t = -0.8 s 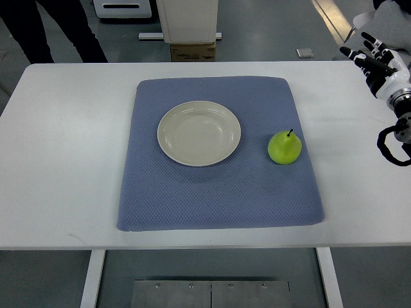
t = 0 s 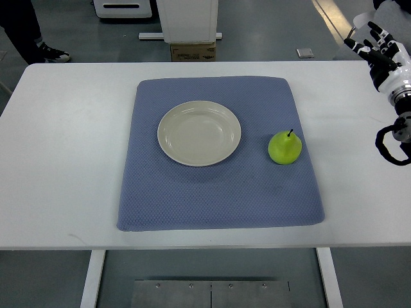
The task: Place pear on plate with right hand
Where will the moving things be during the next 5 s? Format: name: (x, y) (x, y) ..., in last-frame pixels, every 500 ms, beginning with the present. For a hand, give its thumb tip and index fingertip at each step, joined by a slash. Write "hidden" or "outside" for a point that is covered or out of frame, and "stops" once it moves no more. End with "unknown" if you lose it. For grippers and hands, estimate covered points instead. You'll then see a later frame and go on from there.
green pear: (284, 148) (284, 148) (284, 148) (284, 148) (284, 148) (284, 148) (284, 148) (285, 148) (284, 147) (285, 139) (281, 112)
right robot hand: (345, 40)/(369, 23) (339, 55)/(362, 37) (326, 66)/(340, 41) (348, 96)/(349, 59) (351, 128)/(355, 89) (317, 157)/(319, 115) (293, 163)/(294, 121) (282, 168)/(282, 125) (276, 162)/(275, 125) (273, 150)/(273, 117) (269, 125)/(269, 89)

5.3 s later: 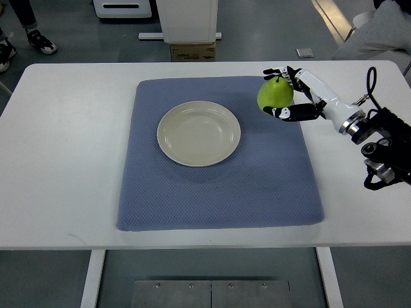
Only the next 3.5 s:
green pear: (275, 96) (218, 106) (203, 112) (207, 122) (211, 132) stops
right robot hand: (264, 109)/(264, 72) (207, 119)/(205, 83) (191, 125)/(188, 88) (193, 135)/(189, 94) (195, 144)/(189, 100) (197, 93)/(204, 46) (241, 73)/(261, 42) (290, 71)/(309, 58)

